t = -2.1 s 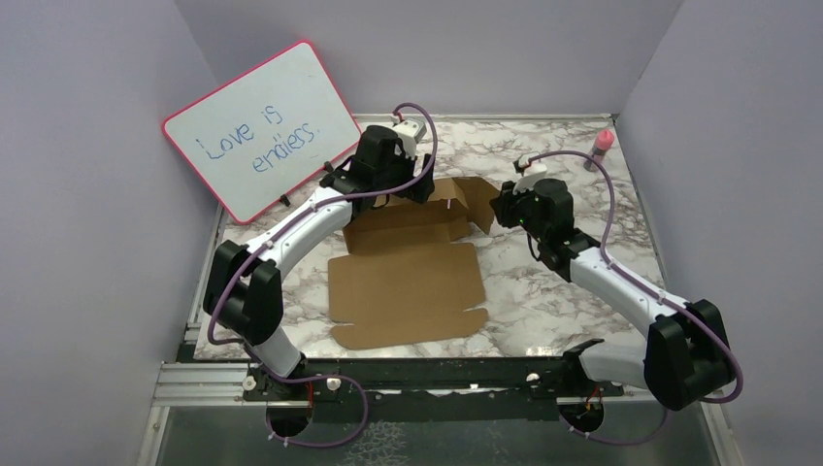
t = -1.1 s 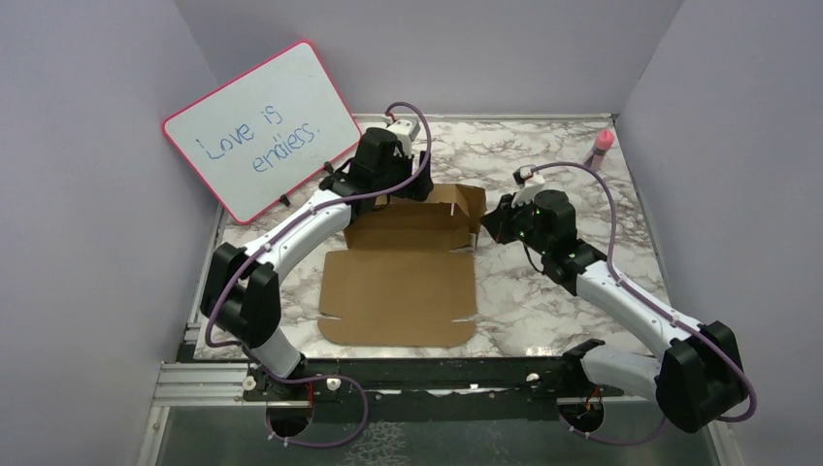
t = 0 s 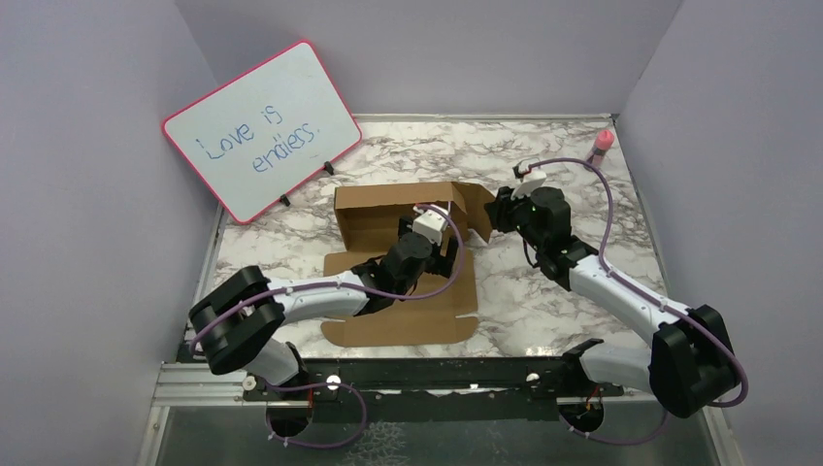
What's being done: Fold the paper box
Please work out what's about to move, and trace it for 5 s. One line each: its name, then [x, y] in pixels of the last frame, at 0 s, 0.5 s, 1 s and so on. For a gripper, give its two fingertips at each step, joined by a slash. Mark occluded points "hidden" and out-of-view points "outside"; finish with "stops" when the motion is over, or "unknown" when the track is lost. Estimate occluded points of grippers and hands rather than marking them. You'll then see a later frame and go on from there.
brown cardboard box: [403, 261] [402, 261] [396, 246] [388, 213] [387, 198] [383, 200] [382, 200] [381, 200] [377, 200] [372, 202] [369, 205]
robot's left gripper: [425, 235]/[455, 249] [435, 236]/[465, 250] [434, 228]/[463, 239] [419, 227]/[442, 231] [413, 217]/[436, 220] [420, 221]/[432, 223] [420, 220]/[432, 222] [420, 219]/[432, 221] [421, 218]/[433, 221] [411, 219]/[427, 222] [403, 230]/[419, 232]
robot's right gripper: [487, 203]/[495, 202] [489, 208]/[490, 207] [487, 209]/[488, 209] [486, 211]/[487, 211] [482, 213]/[482, 213] [469, 216]/[474, 213] [475, 184]/[489, 177] [472, 198]/[486, 192] [449, 213]/[461, 204] [442, 211]/[453, 201] [440, 212]/[451, 203]

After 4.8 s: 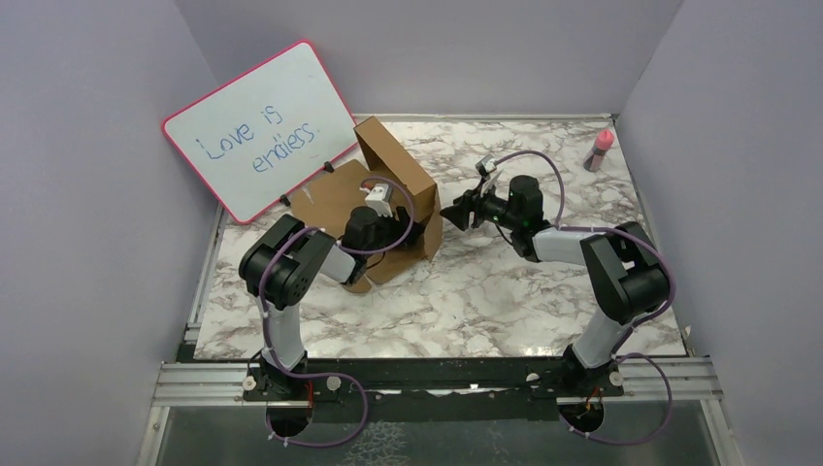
robot's left gripper: [407, 225]/[422, 226] [397, 232]/[416, 234] [400, 245]/[416, 247] [408, 250]/[417, 251] [394, 261]/[407, 261] [389, 259]/[402, 259] [401, 263]/[413, 264] [411, 274]/[423, 277] [400, 215]/[422, 220] [352, 117]/[383, 116] [359, 105]/[387, 108]
robot's right gripper: [441, 211]/[452, 202] [443, 225]/[455, 216] [435, 236]/[446, 228] [426, 229]/[438, 221] [422, 230]/[435, 222] [419, 225]/[435, 217] [419, 210]/[438, 201] [423, 200]/[442, 193] [425, 200]/[443, 194] [420, 203]/[438, 194] [412, 204]/[428, 192]

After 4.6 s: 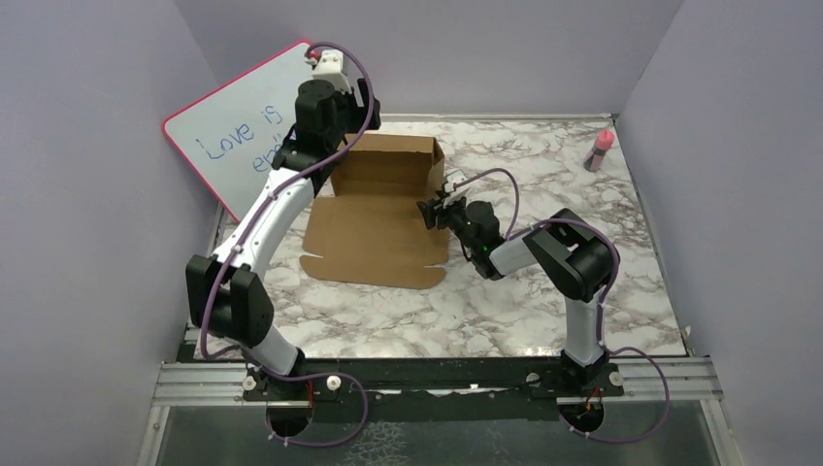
brown cardboard box: [378, 211] [379, 212] [379, 212] [379, 216] [393, 234] [401, 243] stops
robot's left gripper: [346, 104]/[378, 103] [366, 109]/[393, 113] [387, 131]/[409, 136] [393, 143]/[413, 144] [389, 161]/[409, 161] [372, 154]/[395, 153] [367, 149]/[391, 148] [369, 157]/[392, 156] [372, 165]/[398, 170] [372, 169]/[397, 175] [378, 170]/[399, 176]
robot's right gripper: [417, 202]/[435, 192] [410, 203]/[426, 191] [407, 200]/[423, 187] [406, 201]/[421, 187] [407, 191]/[422, 177] [408, 194]/[425, 178] [446, 155]/[462, 136] [452, 156]/[464, 142] [441, 176]/[447, 159] [425, 187]/[429, 169] [416, 186]/[419, 170]

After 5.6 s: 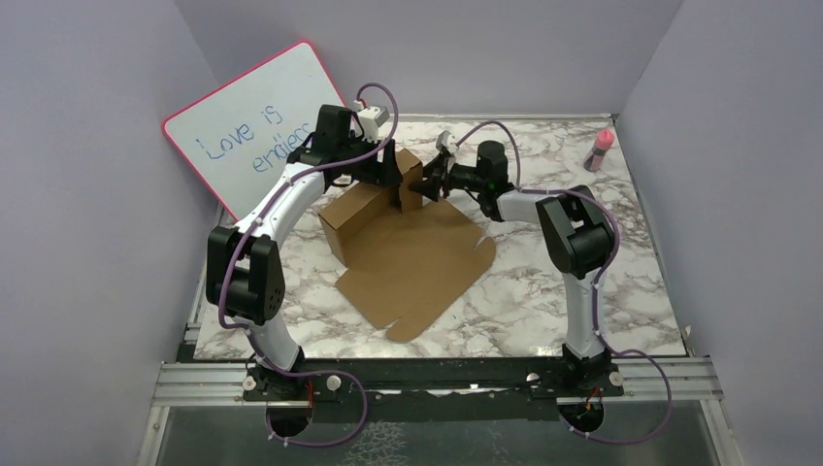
brown cardboard box: [405, 245] [415, 246] [421, 249] [426, 253] [427, 254] [427, 254] [426, 254] [426, 254] [426, 254] [425, 252] [415, 233]
robot's left gripper: [382, 172]/[402, 178] [386, 174]/[407, 181] [392, 178]/[412, 182] [399, 181]/[418, 184] [404, 181]/[422, 185] [407, 181]/[425, 183] [390, 162]/[416, 166] [404, 180]/[435, 196] [404, 194]/[422, 210] [403, 192]/[404, 192] [357, 174]/[357, 174]
robot's right gripper: [408, 188]/[412, 176] [402, 177]/[406, 170] [408, 178]/[411, 174] [415, 184]/[420, 180] [424, 183]/[428, 181] [427, 182]/[431, 180] [428, 192]/[447, 184] [453, 201]/[482, 199] [487, 212]/[518, 216] [493, 207]/[524, 212] [488, 178]/[522, 175]

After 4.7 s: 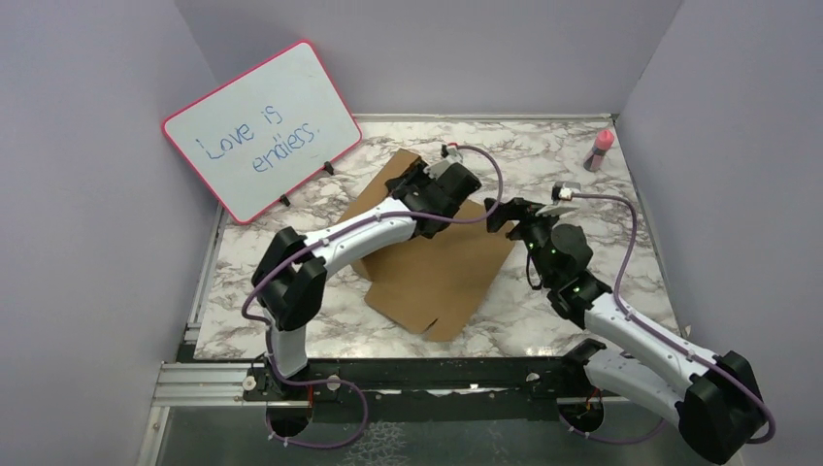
brown cardboard box: [424, 247] [408, 220] [392, 232] [395, 232] [398, 233] [401, 233] [402, 232] [403, 232] [423, 225] [423, 230] [427, 256]
robot's left gripper: [388, 183]/[388, 183] [340, 189]/[340, 189] [351, 240]/[351, 240] [350, 235]/[357, 232] [350, 241]/[359, 236] [356, 236]/[360, 235] [358, 202]/[360, 202] [353, 234]/[365, 233] [366, 210]/[366, 210] [369, 166]/[369, 166] [384, 186]/[384, 186]
robot's right gripper: [489, 197]/[522, 198] [486, 171]/[521, 166] [476, 181]/[511, 171] [463, 189]/[495, 176] [444, 166]/[474, 151] [434, 173]/[463, 158] [452, 172]/[483, 156] [453, 177]/[485, 161] [458, 176]/[490, 159] [474, 169]/[510, 157] [489, 187]/[525, 186]

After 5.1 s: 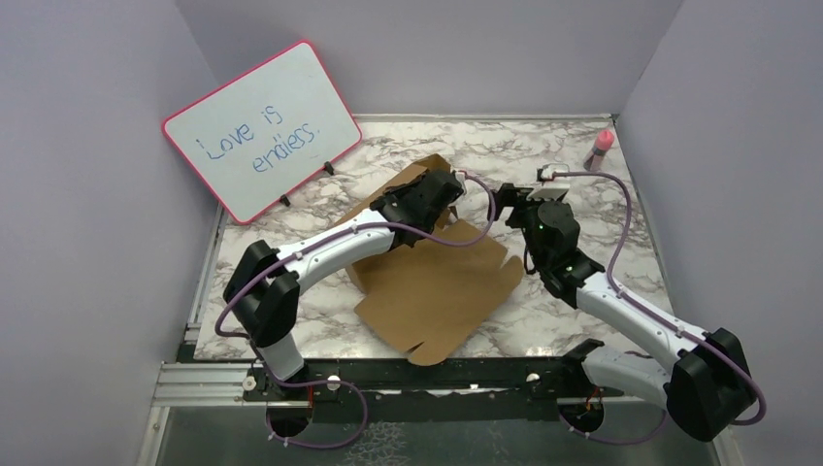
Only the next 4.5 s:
brown cardboard box: [428, 263] [425, 264] [425, 269] [426, 272] [426, 272] [426, 272] [426, 272] [421, 270] [413, 267] [404, 264]
robot's left gripper: [388, 189]/[388, 189] [399, 192]/[402, 199] [397, 183]/[408, 205] [408, 180]/[432, 213] [396, 142]/[431, 160] [411, 172]/[439, 185] [418, 176]/[439, 187] [418, 176]/[439, 186] [415, 175]/[437, 183] [415, 174]/[435, 180]
robot's right gripper: [494, 188]/[530, 190] [505, 183]/[540, 187] [482, 193]/[514, 192] [485, 188]/[516, 184] [488, 182]/[516, 174] [470, 199]/[490, 184] [464, 206]/[479, 188] [465, 203]/[481, 191] [473, 201]/[473, 201] [469, 214]/[469, 214]

